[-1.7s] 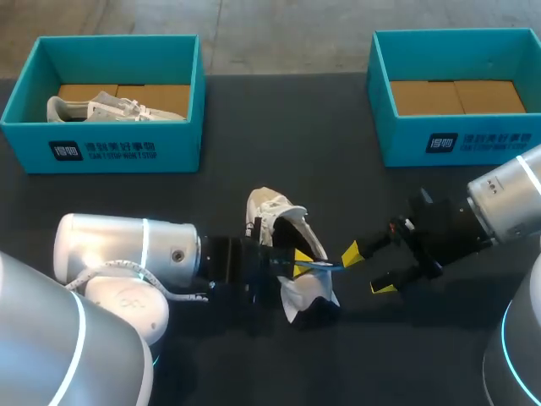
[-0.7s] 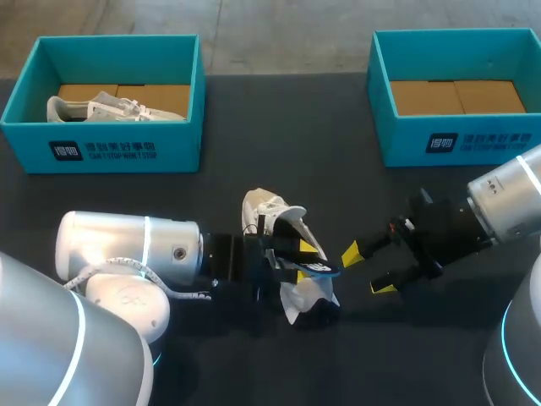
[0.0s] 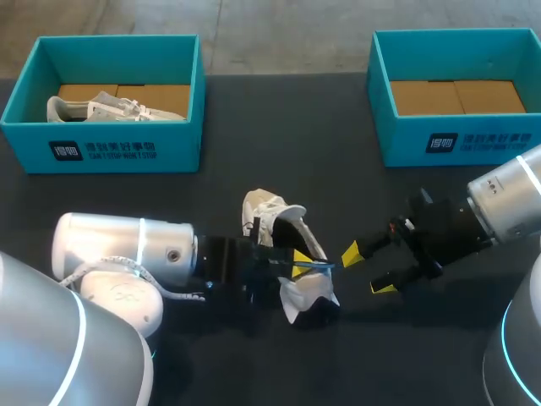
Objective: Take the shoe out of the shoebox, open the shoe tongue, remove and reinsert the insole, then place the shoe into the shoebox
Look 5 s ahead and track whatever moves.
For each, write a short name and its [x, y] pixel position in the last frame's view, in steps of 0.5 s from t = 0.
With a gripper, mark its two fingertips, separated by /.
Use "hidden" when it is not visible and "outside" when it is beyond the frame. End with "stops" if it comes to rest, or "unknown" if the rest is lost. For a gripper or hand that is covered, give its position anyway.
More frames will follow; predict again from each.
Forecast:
robot's left gripper: [310, 264]/[310, 266] [307, 261]/[307, 264] [315, 253]/[314, 268] [313, 261]/[313, 264] [308, 258]/[307, 261] [313, 250]/[312, 266] [314, 258]/[314, 261] [309, 257]/[309, 260] [315, 247]/[312, 268] [309, 244]/[304, 267] [300, 250]/[295, 272]

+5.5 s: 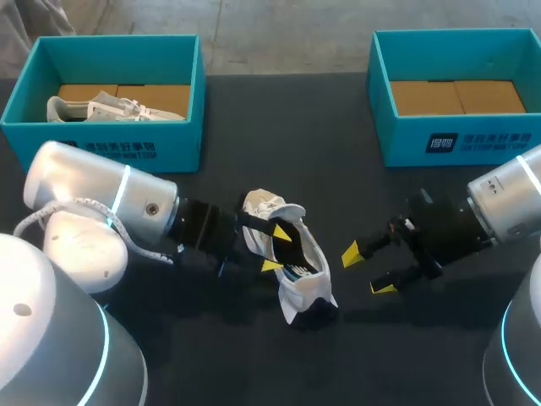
robot's left gripper: [288, 243]/[281, 264] [281, 232]/[272, 253] [290, 230]/[276, 248] [299, 230]/[282, 246] [290, 233]/[288, 234] [290, 233]/[290, 233] [287, 245]/[287, 245] [286, 264]/[285, 264] [290, 272]/[290, 272] [290, 278]/[290, 277] [294, 286]/[293, 286]
robot's right gripper: [344, 264]/[370, 287] [346, 262]/[372, 282] [374, 242]/[402, 261] [400, 228]/[430, 247] stops

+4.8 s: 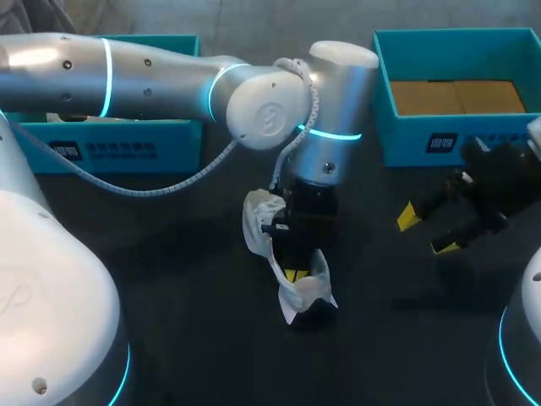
robot's left gripper: [291, 283]/[291, 283] [292, 290]/[291, 290] [296, 286]/[295, 286] [293, 295]/[293, 294] [298, 297]/[297, 297] [299, 290]/[299, 290] [304, 287]/[303, 287] [304, 296]/[303, 296] [305, 291]/[305, 291] [293, 289]/[292, 289] [303, 287]/[302, 287]

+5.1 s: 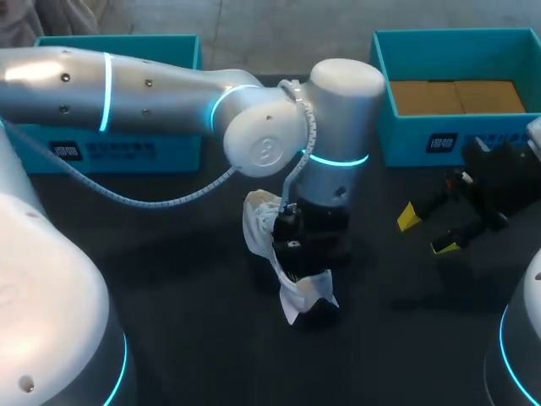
robot's left gripper: [305, 286]/[304, 287] [299, 278]/[299, 278] [303, 270]/[294, 273] [302, 261]/[287, 266] [310, 254]/[275, 266] [307, 244]/[267, 259] [304, 234]/[264, 249] [304, 231]/[263, 247] [306, 226]/[264, 242] [301, 212]/[262, 229] [281, 225]/[272, 230]

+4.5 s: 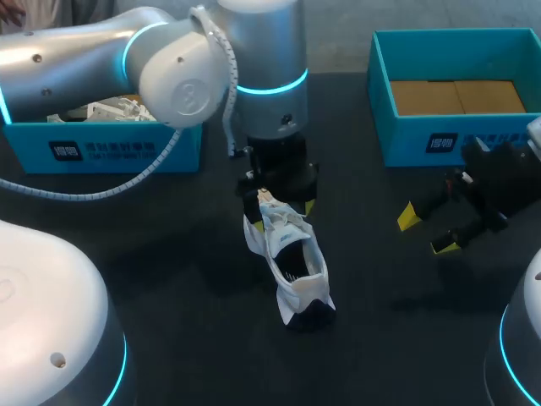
robot's left gripper: [301, 212]/[262, 229] [281, 225]/[272, 230] [290, 240]/[282, 243] [292, 236]/[283, 240] [301, 238]/[291, 242] [305, 224]/[263, 239] [305, 224]/[265, 247] [307, 243]/[275, 271] [301, 253]/[293, 291] [290, 266]/[306, 308] [299, 274]/[317, 315]

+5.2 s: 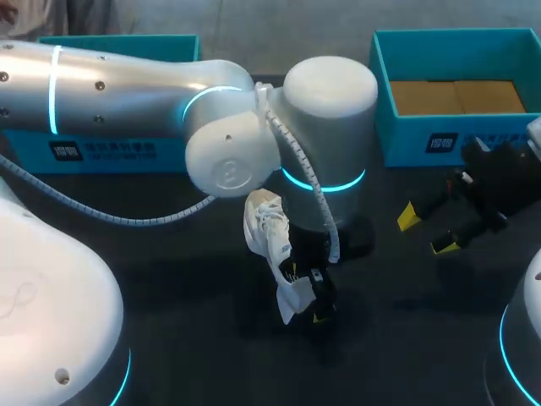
white sneaker with black heel: [290, 260] [290, 260] [290, 260] [290, 260] [290, 259] [291, 253] [283, 243] [280, 231] [275, 200] [260, 163] [247, 136]
black and blue insole: [289, 257] [289, 257] [289, 257] [289, 257] [289, 257] [290, 253] [283, 245] [278, 233] [274, 205] [259, 167] [245, 140]
robot's left gripper: [301, 277]/[319, 318] [299, 286]/[319, 329] [304, 284]/[323, 325] [305, 290]/[321, 326] [309, 302]/[316, 319] [311, 308]/[314, 316] [298, 303]/[301, 311] [291, 294]/[293, 303] [280, 265]/[281, 273] [262, 227]/[262, 235] [241, 192]/[241, 200]

